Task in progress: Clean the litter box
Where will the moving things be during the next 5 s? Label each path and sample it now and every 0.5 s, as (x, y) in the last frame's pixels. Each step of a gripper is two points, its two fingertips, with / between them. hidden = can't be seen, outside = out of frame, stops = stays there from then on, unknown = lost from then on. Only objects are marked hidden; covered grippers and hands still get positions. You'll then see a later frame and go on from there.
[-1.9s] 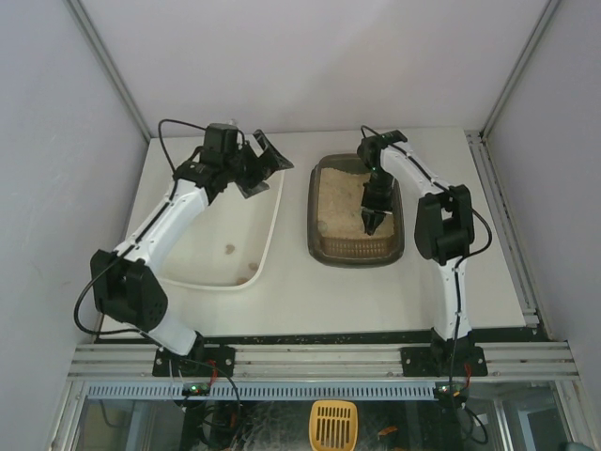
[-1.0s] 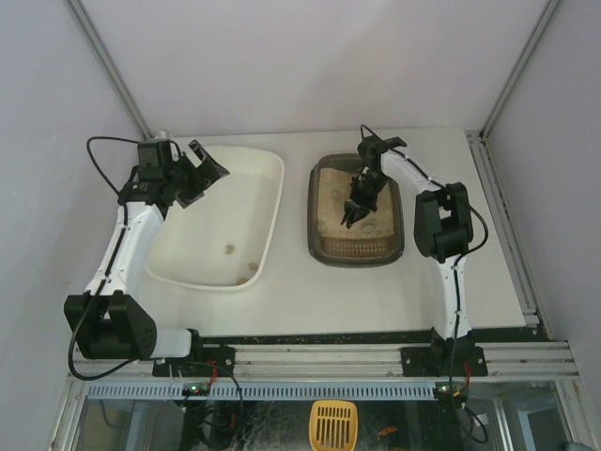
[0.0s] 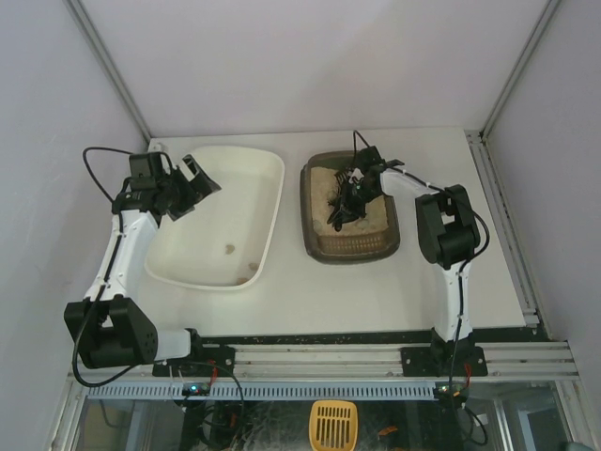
dark litter box with sand: (349, 207) (343, 206) (338, 207) stops
black slotted scoop: (342, 191) (334, 192) (321, 194) (322, 196) (328, 198) (334, 199) (338, 194) (341, 193) (345, 195) (349, 197) (350, 197)
small litter clump: (317, 225) hidden hidden hidden hidden hidden hidden hidden (342, 197) stops
robot's left gripper: (194, 206)/(218, 188) (199, 210)/(223, 193) (200, 215)/(225, 201) (203, 218)/(228, 205) (206, 221)/(231, 209) (207, 224)/(232, 215) (198, 232)/(226, 224) (178, 216)/(210, 208) (186, 224)/(217, 221) (197, 234)/(226, 234) (200, 234)/(228, 234)
robot's right gripper: (329, 226)/(331, 227) (320, 227)/(322, 228) (317, 234)/(319, 234) (318, 233)/(319, 233) (321, 237)/(322, 238) (331, 235)/(332, 236) (331, 228)/(333, 230) (331, 221)/(331, 222) (335, 227)/(335, 229) stops

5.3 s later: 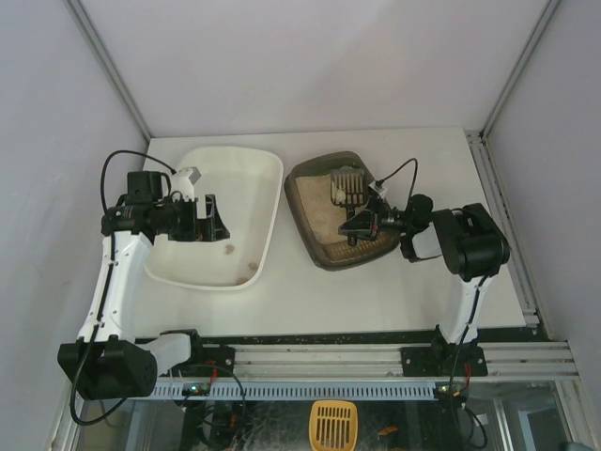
black slotted scoop: (348, 195) (348, 196) (348, 197) (354, 192) (349, 194) (338, 195) (299, 202) (248, 202) (249, 212) (252, 222) (303, 218)
small litter clump: (340, 195) (343, 197) (346, 198) (352, 190) (345, 185) (346, 187) (310, 201) (244, 210) (239, 239) (237, 270) (237, 281)
robot's left gripper: (201, 234)/(229, 234) (201, 234)/(229, 234) (202, 236)/(229, 235) (201, 239)/(225, 235) (199, 238)/(224, 234) (197, 239)/(223, 235) (152, 217)/(184, 212) (128, 223)/(158, 212) (132, 230)/(162, 219) (130, 230)/(160, 218) (195, 196)/(221, 186)
robot's right gripper: (340, 227)/(340, 228) (343, 223)/(343, 225) (340, 228)/(340, 229) (344, 225)/(344, 226) (338, 226)/(337, 228) (329, 227)/(329, 228) (292, 240)/(292, 241) (252, 251)/(254, 250) (275, 271)/(277, 269) (283, 256)/(284, 254) (356, 221)/(360, 220)

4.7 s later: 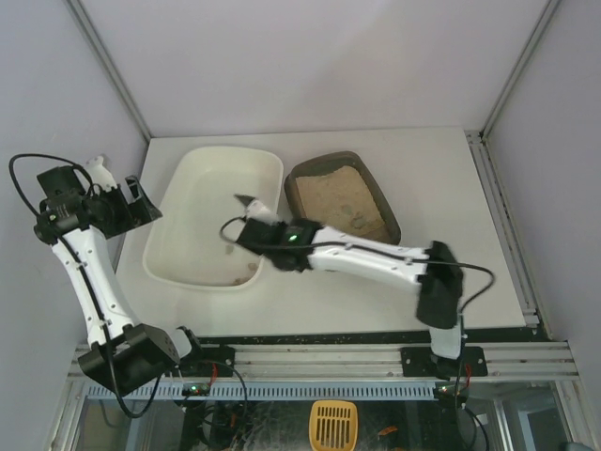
black slotted scoop: (254, 225) (329, 214) (361, 201) (360, 203) (356, 200) (347, 201) (345, 203) (341, 202) (336, 198) (331, 195) (337, 198)
robot's left gripper: (129, 226)/(160, 213) (223, 194)/(247, 182) (254, 197)/(276, 174) (211, 197)/(234, 176) (193, 200)/(218, 180) (189, 205)/(214, 185) (186, 207)/(212, 188) (184, 207)/(211, 189) (182, 207)/(209, 190) (182, 212)/(210, 195) (181, 215)/(209, 199)
robot's right gripper: (297, 245)/(299, 243) (360, 238)/(363, 238) (361, 233)/(364, 234) (357, 239)/(360, 240) (350, 237)/(353, 237) (341, 237)/(344, 238) (341, 242)/(344, 242) (341, 242)/(344, 242) (333, 237)/(335, 237) (324, 231)/(327, 232) (327, 235)/(329, 236)

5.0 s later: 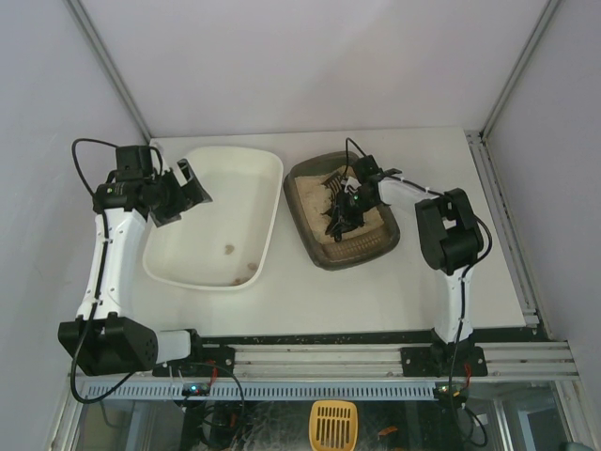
black slotted scoop: (337, 198) (342, 198) (341, 205) (346, 201) (354, 197) (357, 200) (350, 202) (349, 201) (342, 198) (341, 198) (347, 195)
small litter clump: hidden hidden (334, 196) (338, 191) (347, 187) (347, 191) (340, 193) (342, 194) (338, 196) (336, 194) (339, 189)
small litter clump: hidden hidden hidden hidden (342, 197) (344, 201) (338, 204) (339, 204) (331, 202) (329, 202) (336, 198)
robot's left gripper: (181, 215)/(209, 199) (176, 221)/(206, 205) (159, 220)/(190, 203) (146, 233)/(179, 217) (147, 232)/(179, 216) (148, 232)/(180, 216) (149, 233)/(182, 218) (152, 233)/(185, 218) (153, 232)/(186, 218) (153, 232)/(186, 219) (147, 230)/(182, 217)
robot's right gripper: (327, 235)/(329, 236) (335, 232)/(337, 233) (330, 238)/(332, 239) (334, 230)/(334, 231) (337, 231)/(337, 232) (340, 233)/(341, 234) (338, 235)/(338, 236) (338, 232)/(338, 233) (336, 231)/(337, 232) (340, 229)/(340, 230) (337, 222)/(338, 224)

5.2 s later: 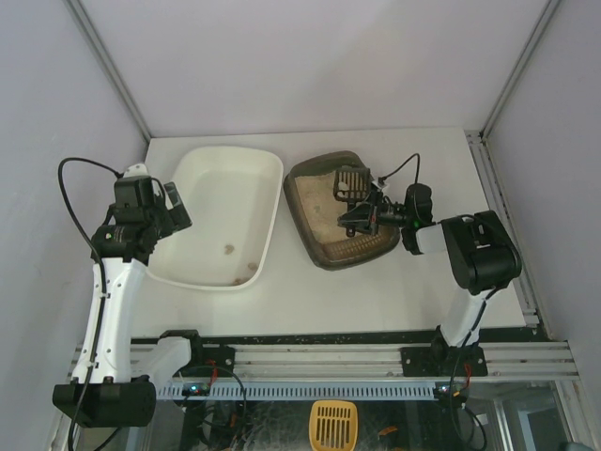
black slotted scoop: (352, 193) (314, 187) (262, 202) (218, 234) (219, 241) (285, 215) (345, 198) (337, 204) (330, 201) stops
small litter clump: (343, 186) (302, 183) hidden hidden hidden hidden (225, 260) stops
small litter clump: (341, 195) (303, 193) hidden hidden hidden hidden (229, 248) stops
robot's left gripper: (148, 230)/(182, 217) (144, 226)/(176, 217) (113, 225)/(139, 214) (117, 226)/(139, 213) (123, 227)/(147, 213) (152, 205)/(181, 188) (252, 191)/(276, 172) (278, 200)/(300, 179) (274, 194)/(297, 174) (269, 191)/(294, 173) (268, 192)/(293, 175)
robot's right gripper: (336, 221)/(336, 222) (312, 212)/(313, 214) (267, 252)/(269, 252) (257, 267)/(259, 264) (265, 258)/(267, 255) (335, 214)/(337, 213) (343, 238)/(346, 238) (335, 239)/(338, 239) (325, 241)/(327, 241) (315, 236)/(317, 237) (314, 229)/(315, 230)

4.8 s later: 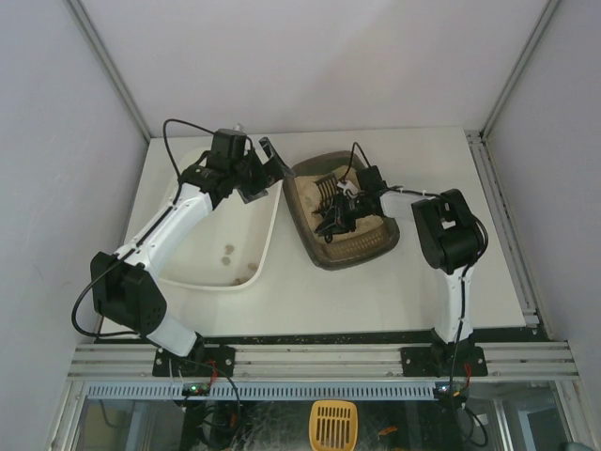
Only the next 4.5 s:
black slotted scoop: (325, 199) (335, 199) (345, 198) (356, 197) (344, 197) (331, 197) (319, 196) (317, 197) (319, 199) (322, 207)
robot's left gripper: (269, 191)/(294, 174) (268, 193)/(293, 176) (267, 193)/(293, 177) (267, 196)/(292, 179) (265, 197)/(291, 180) (262, 195)/(288, 179) (260, 195)/(286, 179) (261, 195)/(287, 180) (261, 206)/(287, 191) (274, 194)/(299, 179)
robot's right gripper: (316, 233)/(317, 234) (311, 227)/(313, 227) (342, 235)/(344, 235) (357, 232)/(359, 232) (345, 230)/(348, 230) (328, 232)/(331, 232) (315, 234)/(317, 234) (312, 233)/(313, 234) (314, 230)/(315, 232) (313, 241)/(314, 243)

